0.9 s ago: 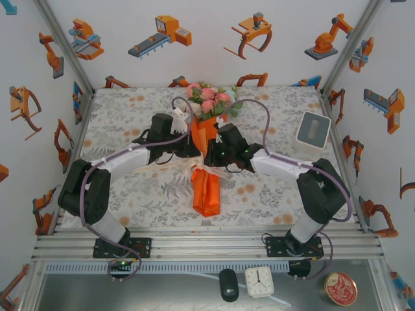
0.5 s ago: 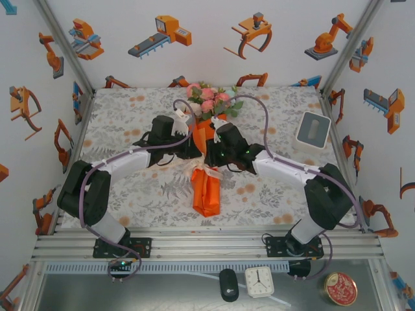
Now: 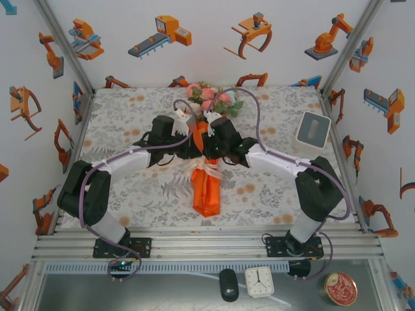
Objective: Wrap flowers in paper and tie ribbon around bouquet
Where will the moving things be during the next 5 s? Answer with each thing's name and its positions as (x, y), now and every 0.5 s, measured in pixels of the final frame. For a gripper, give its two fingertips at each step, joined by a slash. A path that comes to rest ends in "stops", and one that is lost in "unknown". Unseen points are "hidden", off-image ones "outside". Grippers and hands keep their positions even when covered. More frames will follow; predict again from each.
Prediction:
robot's left gripper: (202, 155)/(202, 155) (200, 156)/(200, 156) (199, 155)/(199, 155) (195, 151)/(199, 153) (191, 153)/(196, 154) (187, 148)/(191, 148) (187, 149)/(191, 148) (185, 169)/(190, 168) (191, 172)/(199, 173) (177, 172)/(177, 172) (161, 179)/(161, 179)
robot's right gripper: (205, 154)/(208, 152) (201, 153)/(203, 152) (201, 157)/(201, 157) (207, 152)/(207, 152) (202, 156)/(207, 154) (197, 157)/(203, 154) (200, 155)/(200, 155) (201, 146)/(201, 146) (202, 145)/(202, 145) (230, 147)/(230, 147) (268, 155)/(268, 155)

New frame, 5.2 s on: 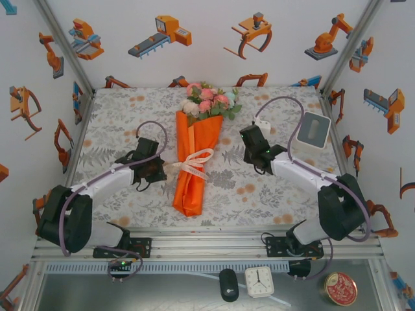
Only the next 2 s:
robot's left gripper: (164, 178)/(165, 178) (150, 167)/(163, 164) (109, 163)/(130, 158) (114, 156)/(134, 152) (115, 154)/(134, 151)
robot's right gripper: (250, 157)/(252, 157) (217, 151)/(230, 154) (280, 155)/(301, 159) (283, 156)/(303, 160) (279, 154)/(298, 157)

